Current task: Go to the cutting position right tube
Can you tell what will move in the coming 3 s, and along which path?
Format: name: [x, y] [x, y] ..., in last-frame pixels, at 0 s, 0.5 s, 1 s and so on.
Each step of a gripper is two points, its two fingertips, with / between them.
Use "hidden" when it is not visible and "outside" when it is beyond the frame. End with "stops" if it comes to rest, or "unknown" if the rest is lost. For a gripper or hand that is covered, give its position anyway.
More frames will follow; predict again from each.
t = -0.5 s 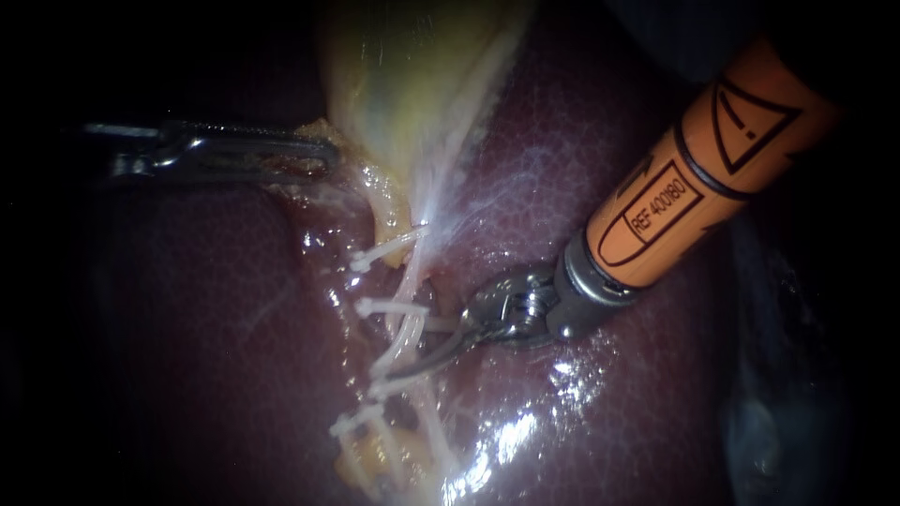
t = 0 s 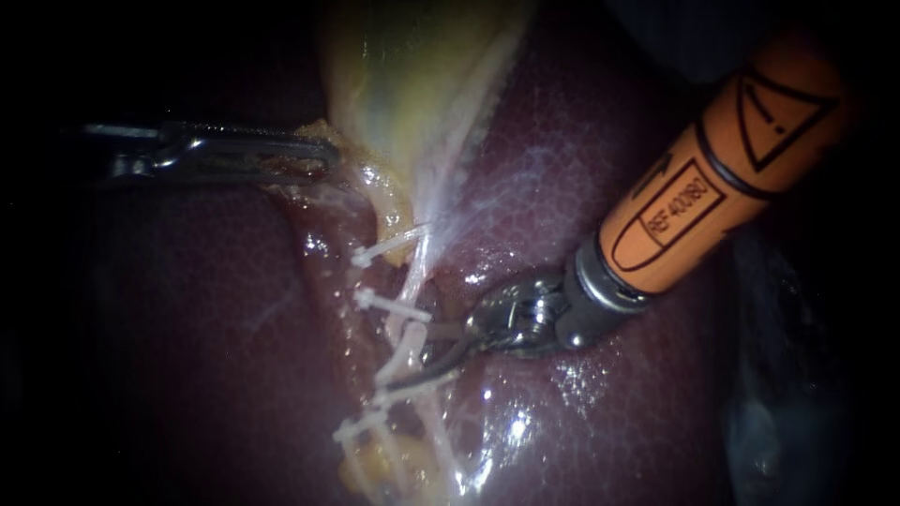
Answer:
pale pink tube: [415, 340] [431, 341] [447, 342] [447, 342] [435, 340] [430, 339] [427, 335]
white surgical clip: [392, 305] [410, 300] [427, 295] [427, 295] [416, 292] [414, 292] [410, 285]
white surgical clip: [401, 354] [419, 354] [437, 354] [435, 356] [427, 351] [421, 350] [417, 346]
white surgical clip: [415, 389] [429, 389] [443, 388] [442, 387] [435, 388] stops
right gripper: [381, 389]/[402, 333] [427, 370]/[440, 315] [474, 350]/[478, 297] [454, 340]/[461, 315] [394, 329]/[397, 313] [387, 359]/[359, 320] [381, 363]/[341, 312]

